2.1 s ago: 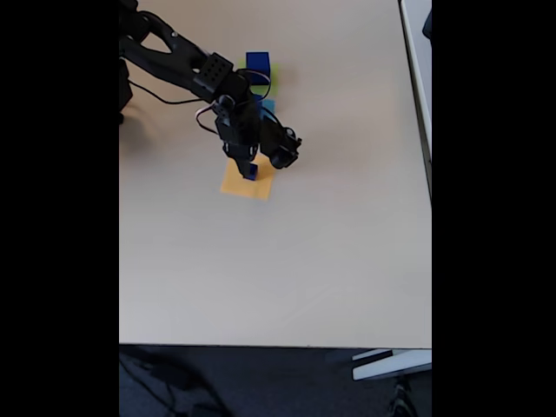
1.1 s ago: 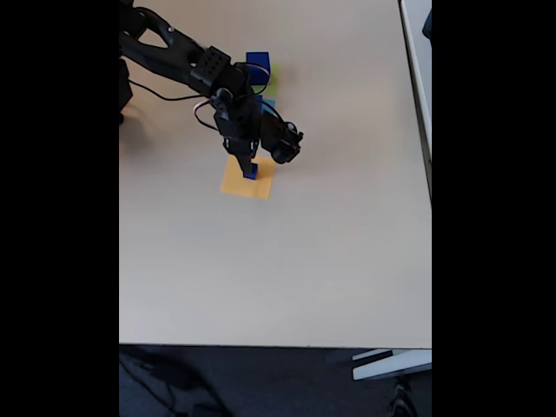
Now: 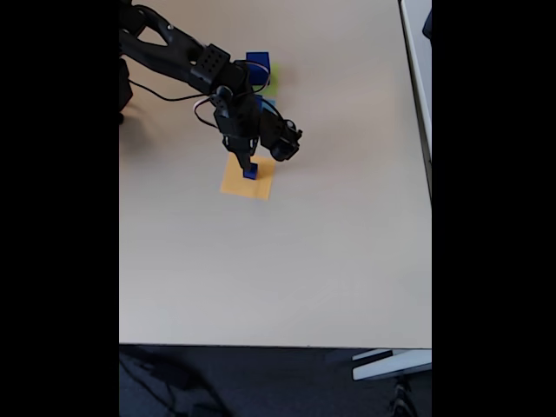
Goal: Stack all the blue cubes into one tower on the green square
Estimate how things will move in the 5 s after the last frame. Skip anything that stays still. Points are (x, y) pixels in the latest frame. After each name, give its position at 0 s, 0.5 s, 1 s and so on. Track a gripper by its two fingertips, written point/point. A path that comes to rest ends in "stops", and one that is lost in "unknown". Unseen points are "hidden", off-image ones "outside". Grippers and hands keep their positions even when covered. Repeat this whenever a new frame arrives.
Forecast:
gripper: (254, 157)/(250, 169) (254, 157)/(250, 168) (254, 157)/(251, 168) (257, 155)/(254, 166) (258, 156)/(255, 166) (268, 148)/(266, 159) (271, 88)/(269, 97) (264, 78)/(259, 93) (263, 84)/(256, 109) stops

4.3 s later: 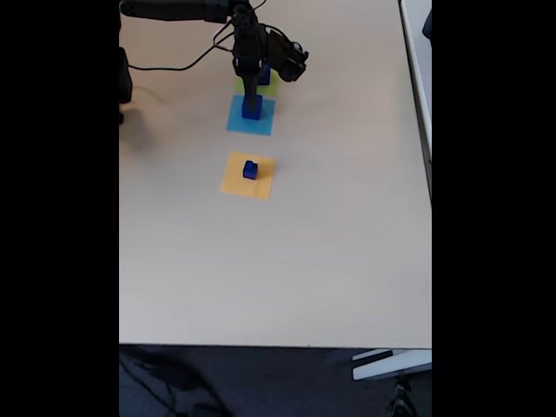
medium blue cube: (252, 106) (252, 106) (252, 106) (252, 105) (253, 103) (254, 102) (256, 87) (259, 64) (261, 46) (261, 45) (264, 52)
gripper: (263, 83)/(254, 113) (264, 84)/(255, 112) (264, 88)/(256, 113) (260, 91)/(254, 114) (257, 97)/(253, 116) (257, 97)/(255, 108) (259, 98)/(257, 108) (268, 69)/(264, 80) (267, 42)/(265, 53) (266, 43)/(264, 54) (268, 49)/(268, 60)

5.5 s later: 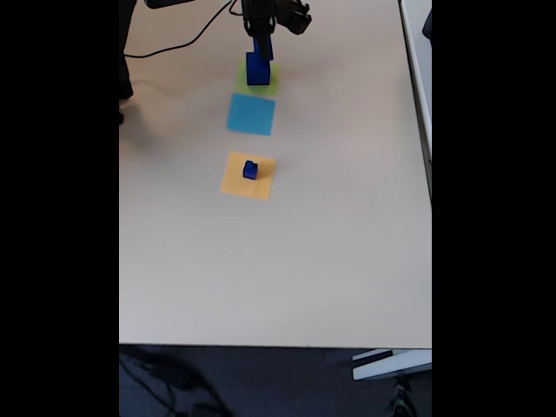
gripper: (266, 45)/(267, 55) (262, 46)/(262, 56) (263, 48)/(263, 58) (262, 50)/(261, 61) (262, 50)/(261, 61) (262, 50)/(262, 63) (263, 50)/(262, 70) (263, 50)/(262, 67) (262, 49)/(262, 65) stops

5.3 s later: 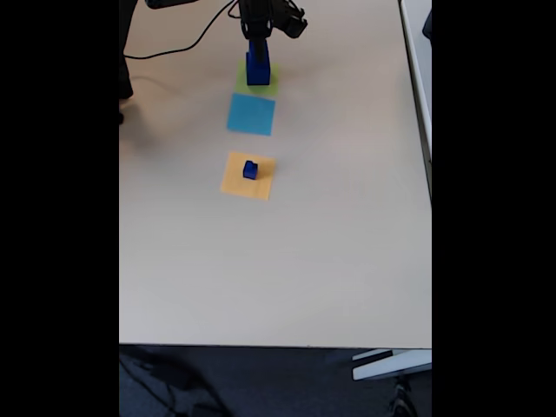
gripper: (260, 51)/(261, 63) (260, 51)/(261, 63) (260, 52)/(261, 68) (261, 51)/(261, 74) (259, 48)/(261, 75) (289, 20)/(306, 51) (310, 53)/(323, 83) (288, 114)/(290, 141) (270, 139)/(270, 162) (262, 145)/(262, 166) (253, 151)/(253, 172)

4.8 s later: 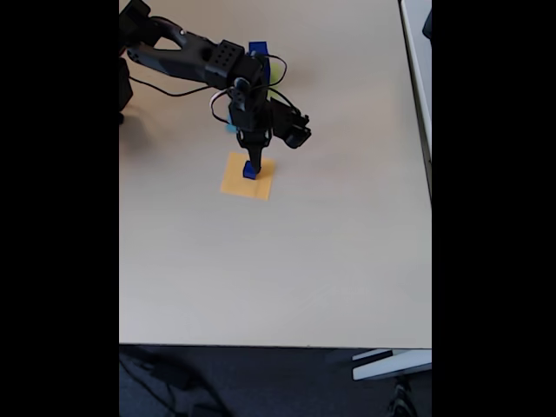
gripper: (258, 149)/(257, 171) (252, 153)/(251, 174) (252, 154)/(251, 170) (251, 155)/(251, 168) (253, 156)/(252, 169) (251, 158)/(251, 168) (252, 157)/(251, 161) (251, 158)/(251, 160) (252, 144)/(252, 147) (252, 122)/(252, 125) (256, 110)/(256, 113)

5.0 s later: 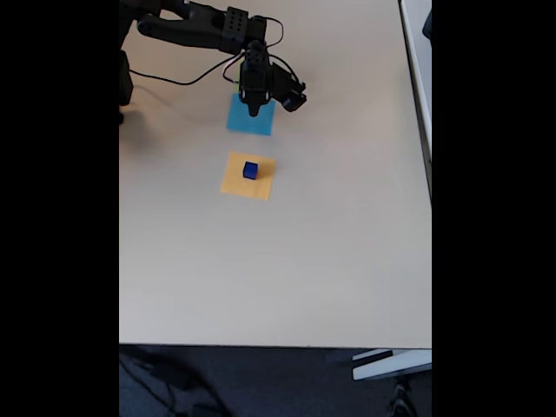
gripper: (256, 110)/(256, 113) (257, 108)/(257, 111) (255, 109)/(254, 111) (254, 110)/(252, 119) (255, 108)/(254, 123) (272, 97)/(273, 115) (271, 116)/(269, 145) (265, 145)/(261, 173) (264, 158)/(260, 185) (253, 160)/(248, 185) (253, 161)/(250, 183)

